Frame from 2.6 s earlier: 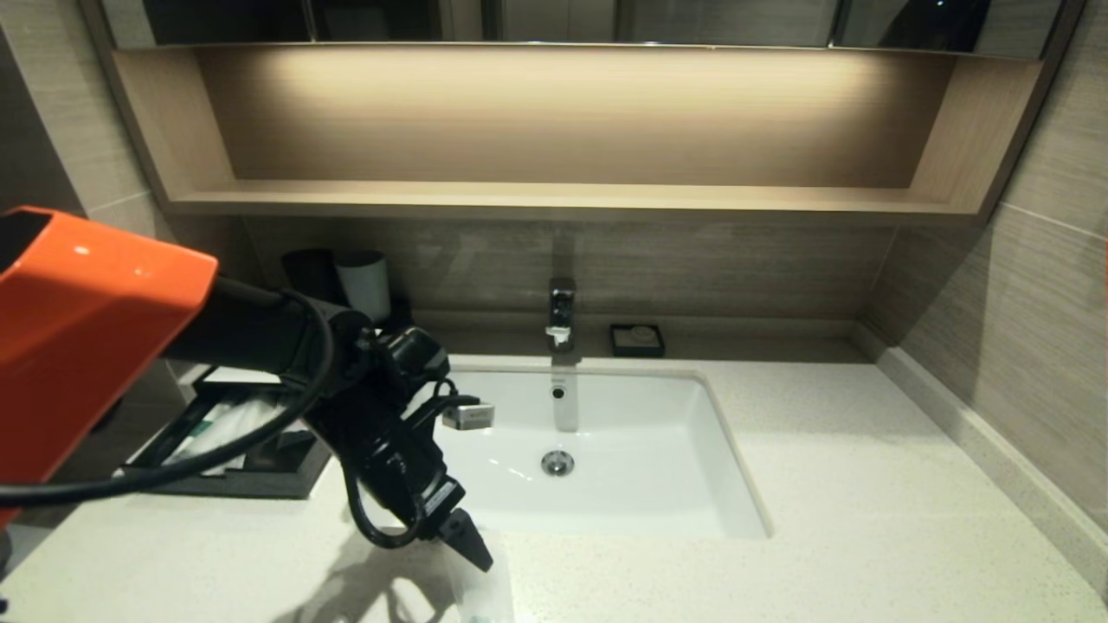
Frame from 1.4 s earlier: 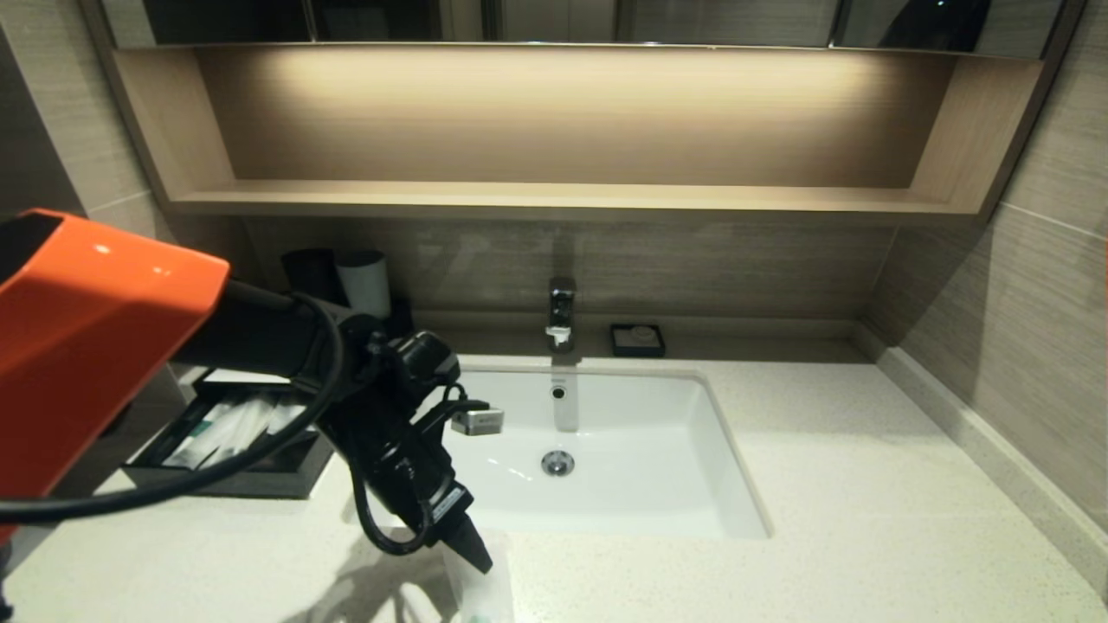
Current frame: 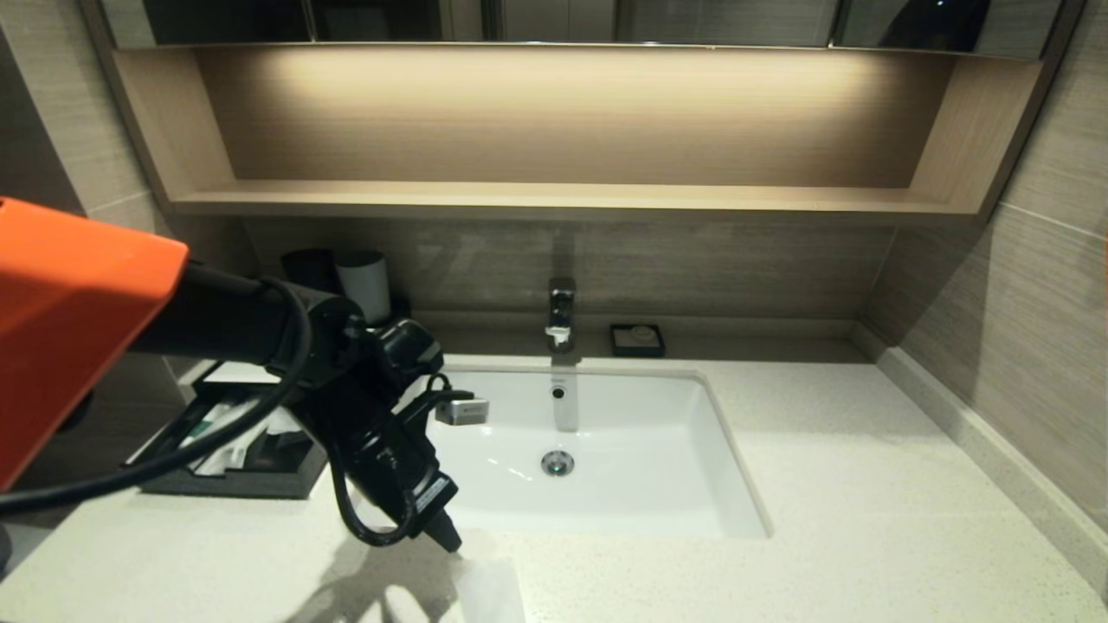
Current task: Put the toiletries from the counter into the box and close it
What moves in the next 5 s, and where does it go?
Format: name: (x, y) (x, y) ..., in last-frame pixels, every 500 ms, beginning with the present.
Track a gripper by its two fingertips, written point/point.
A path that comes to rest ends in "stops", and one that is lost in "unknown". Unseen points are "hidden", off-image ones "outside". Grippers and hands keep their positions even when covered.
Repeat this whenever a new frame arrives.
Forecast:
white toiletry packet: (490, 597) (490, 597) (490, 597) (490, 597) (490, 597) (490, 597) (490, 597) (490, 597) (488, 597) (479, 597) (462, 577)
robot's left gripper: (453, 546)/(454, 547) (457, 516)/(458, 517) (499, 516)/(501, 517) (492, 569)/(495, 570) (460, 600)/(492, 609) (441, 597)/(516, 620) (432, 596)/outside (427, 594)/outside (436, 596)/outside (472, 605)/(474, 606) (462, 594)/(464, 595)

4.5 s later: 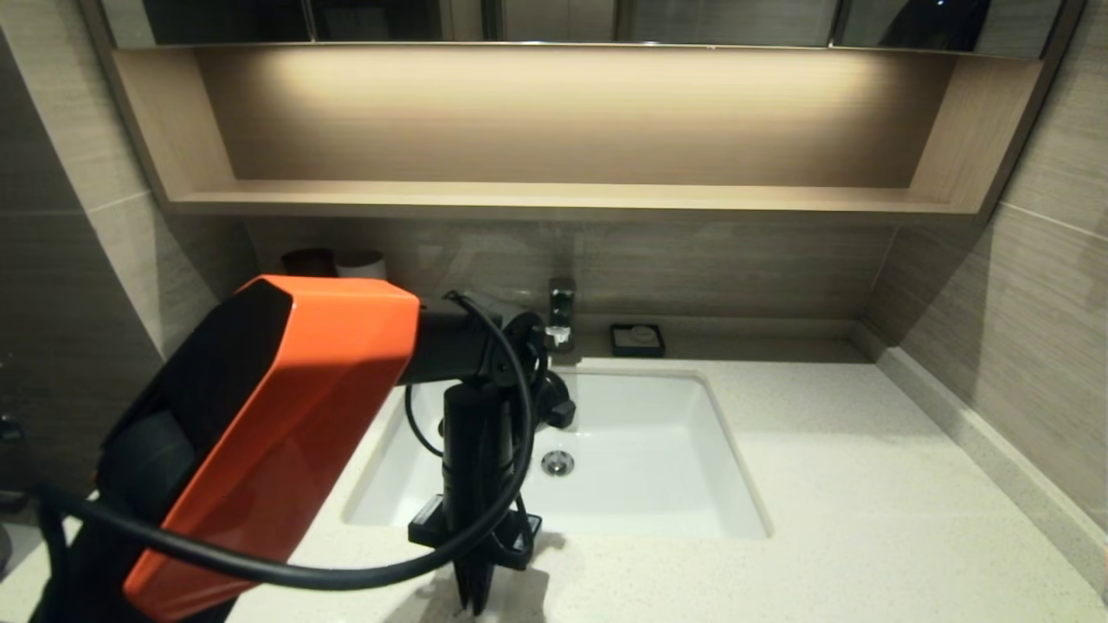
white toiletry packet: (480, 597) (465, 582) (410, 514) (373, 474) (335, 434) (304, 402) (303, 407) (295, 412) (293, 421) (294, 430) (293, 432)
robot's left gripper: (469, 604)/(478, 607) (463, 597)/(466, 598) (406, 522)/(408, 522) (324, 450)/(327, 450) (291, 417)/(294, 417) (306, 409)/(309, 409) (302, 415)/(304, 414) (292, 419)/(294, 418) (288, 428)/(290, 426) (292, 438)/(294, 437) (281, 448)/(303, 435)

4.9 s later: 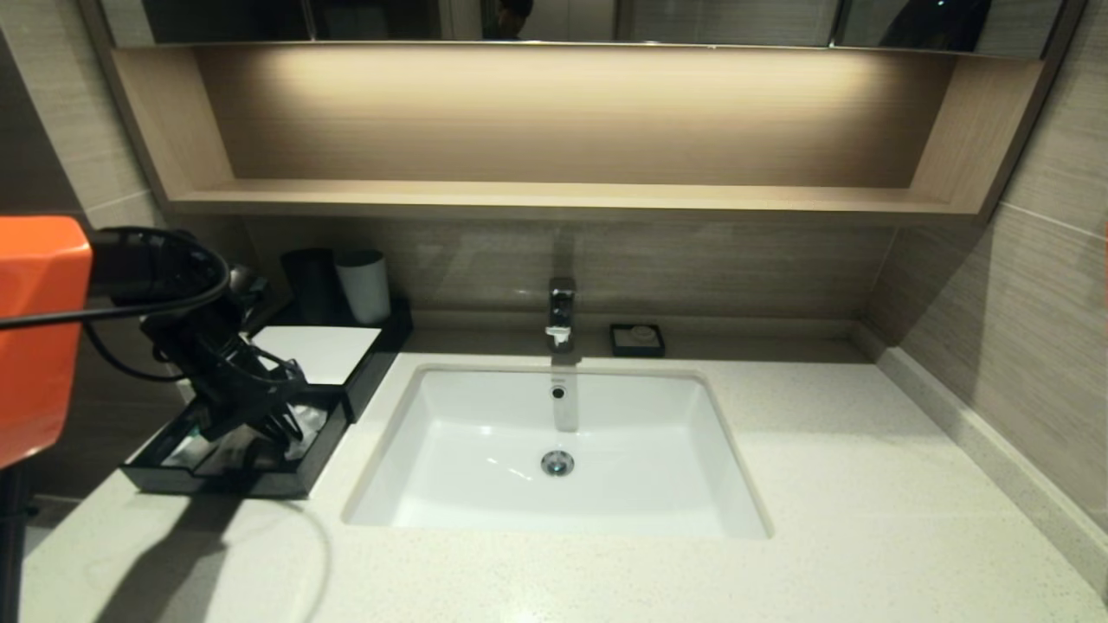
robot's left gripper: (291, 444)/(297, 440) (257, 450)/(310, 418) (229, 429)/(305, 379) (235, 458)/(264, 440) (222, 514)/(225, 513) (237, 520)/(239, 519) (254, 510)/(257, 509) (261, 500)/(263, 499) (269, 494)/(271, 493) (270, 488)/(272, 488) (277, 473)/(279, 472)

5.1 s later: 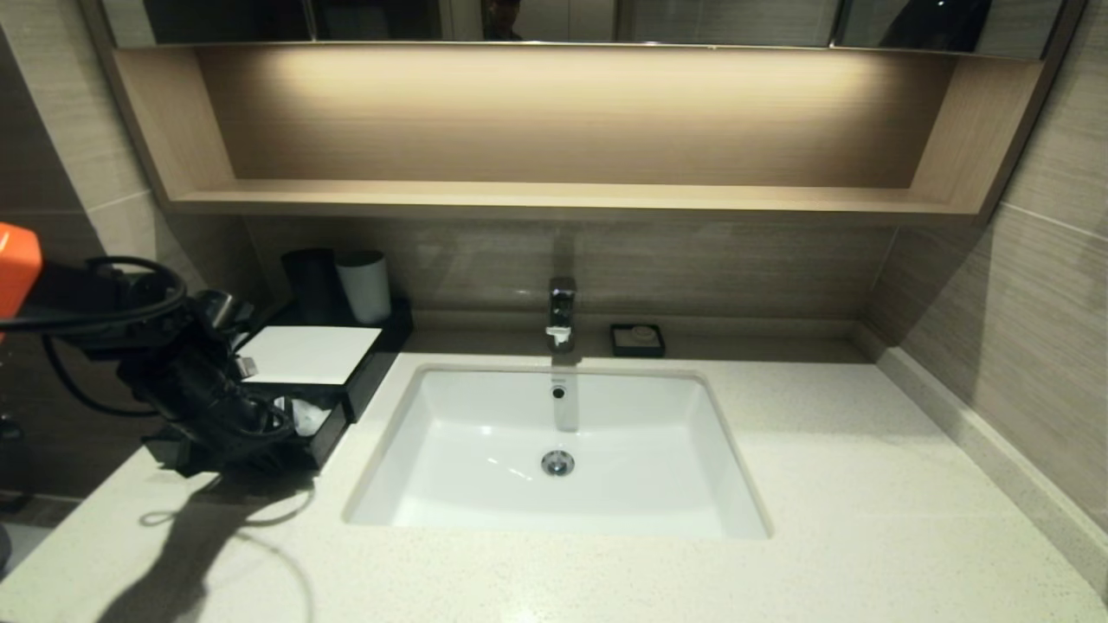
black box drawer: (258, 426) (266, 414) (273, 406) (280, 397) (286, 389) stops
robot's left gripper: (277, 473)/(279, 472) (285, 457)/(287, 457) (297, 441)/(299, 440) (303, 431)/(305, 431) (307, 418)/(309, 417) (309, 413)/(310, 412) (309, 413)/(311, 412) (309, 407)/(310, 406) (299, 423)/(301, 422) (276, 431)/(278, 430) (224, 415)/(226, 414)

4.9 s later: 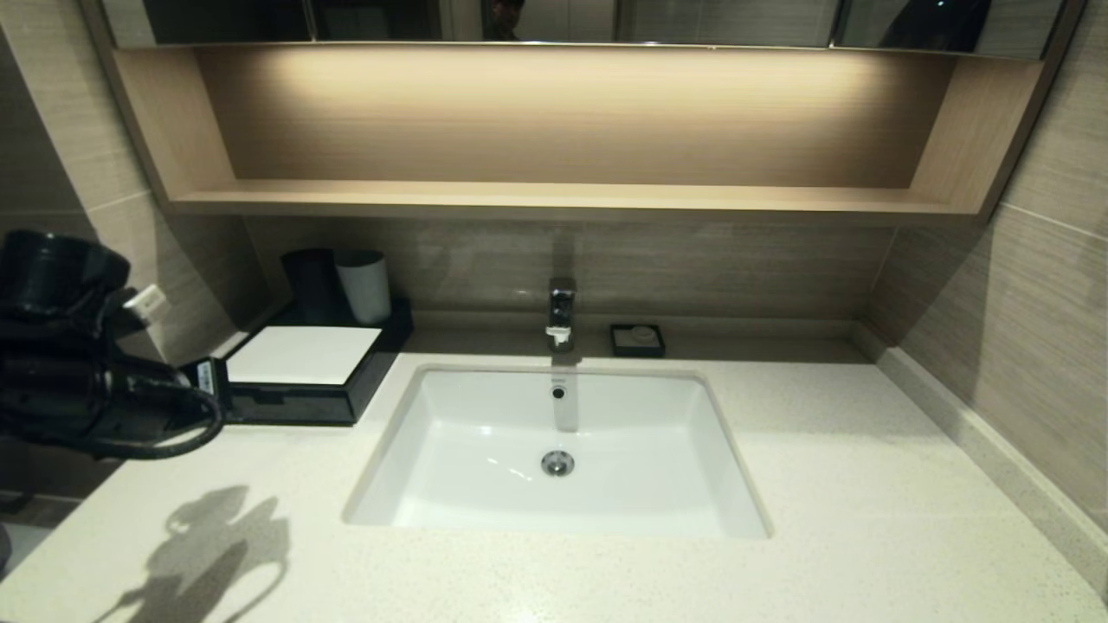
robot's left gripper: (233, 417)/(236, 417) (141, 414)/(144, 414) outside outside outside outside outside outside stops

